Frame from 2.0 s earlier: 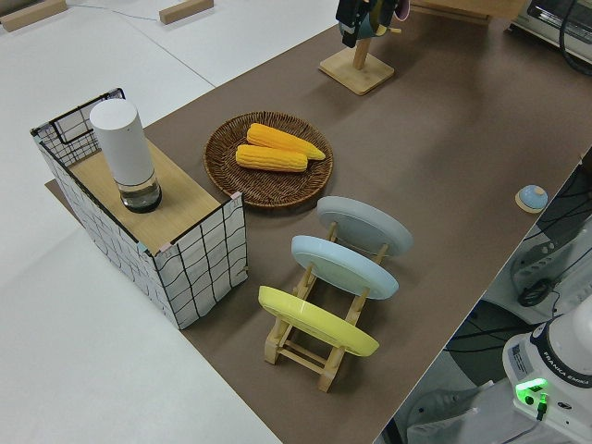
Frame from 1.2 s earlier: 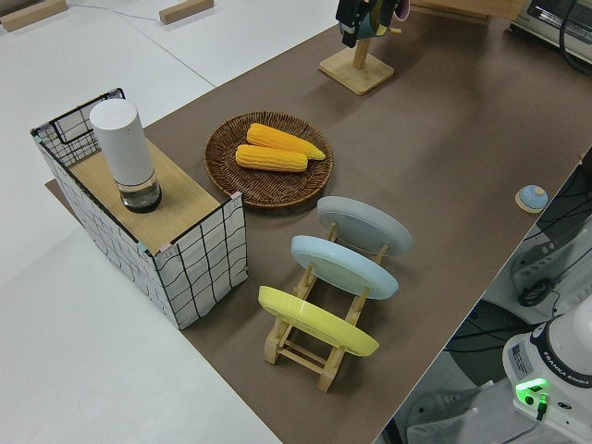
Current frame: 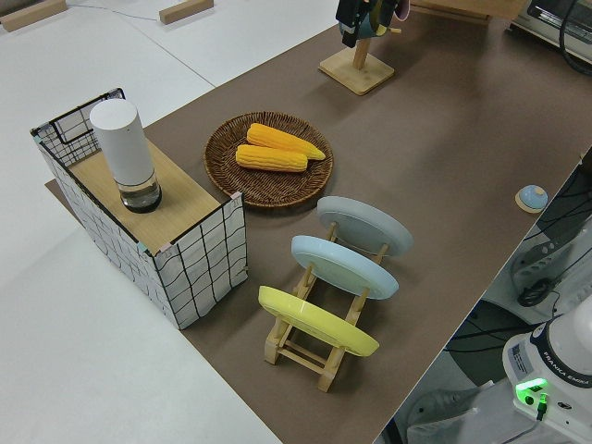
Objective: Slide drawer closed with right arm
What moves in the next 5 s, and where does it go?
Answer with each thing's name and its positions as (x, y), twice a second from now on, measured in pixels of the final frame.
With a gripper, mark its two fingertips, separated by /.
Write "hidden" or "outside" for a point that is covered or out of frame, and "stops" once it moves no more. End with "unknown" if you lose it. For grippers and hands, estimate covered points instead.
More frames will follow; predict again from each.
wooden drawer: (475, 5) (475, 5) (475, 5) (475, 5) (475, 5) (475, 5) (475, 5) (475, 5) (475, 5) (482, 3) (489, 2)
black robot gripper: outside outside outside outside outside outside (471, 3)/(475, 4) (460, 6)/(463, 7) (455, 11)/(459, 12) outside outside

